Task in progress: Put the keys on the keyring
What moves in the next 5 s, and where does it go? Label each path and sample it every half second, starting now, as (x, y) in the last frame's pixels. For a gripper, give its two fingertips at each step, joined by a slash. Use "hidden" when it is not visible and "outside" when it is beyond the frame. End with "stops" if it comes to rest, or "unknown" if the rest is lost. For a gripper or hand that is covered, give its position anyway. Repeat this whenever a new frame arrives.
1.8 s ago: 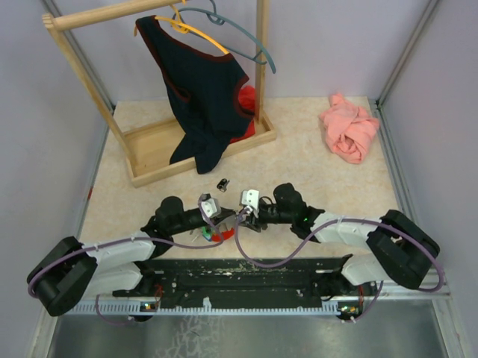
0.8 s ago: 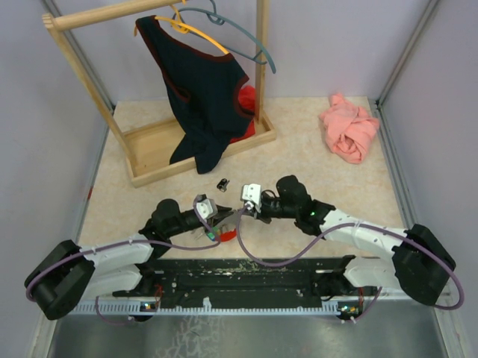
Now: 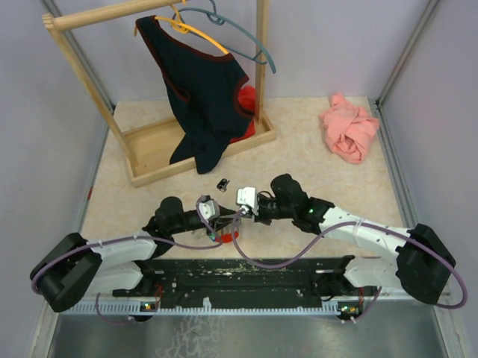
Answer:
robot's left gripper: (236, 213)/(238, 219) (237, 214)/(238, 216) (236, 210)/(236, 210) (234, 210)/(234, 210) (233, 208)/(234, 210) (234, 207)/(236, 214) (235, 207)/(238, 214) (234, 207)/(236, 211) (233, 208)/(233, 208) (233, 207)/(233, 207) (235, 208)/(238, 216)
robot's right gripper: (242, 215)/(242, 214) (240, 214)/(240, 213) (246, 209)/(246, 208) (244, 215)/(244, 214) (244, 205)/(244, 204) stops

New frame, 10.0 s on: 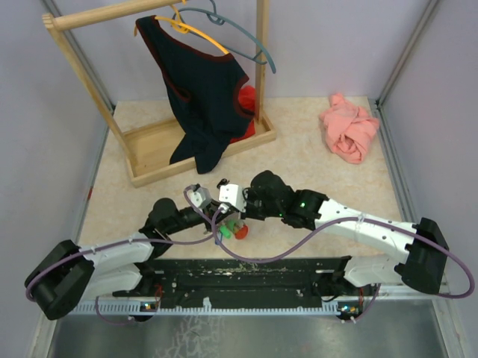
red-handled keyring holder with tagged keys: (233, 225) (233, 225) (233, 225) (232, 226) (234, 226) (241, 222) (254, 216) (260, 213) stops
robot's left gripper: (236, 209)/(236, 209) (235, 208)/(235, 208) (233, 209)/(233, 209) (231, 209)/(231, 209) (231, 210)/(231, 210) (221, 197)/(227, 206) (198, 186)/(213, 194) (176, 186)/(198, 188) (172, 190)/(195, 192) stops
robot's right gripper: (242, 207)/(242, 206) (247, 207)/(247, 206) (246, 209)/(246, 208) (245, 212)/(245, 210) (244, 216)/(244, 215) (260, 201)/(260, 200) (283, 193)/(284, 192) (289, 195)/(300, 191) (295, 188)/(319, 186) (299, 190)/(324, 188) (298, 190)/(324, 188)

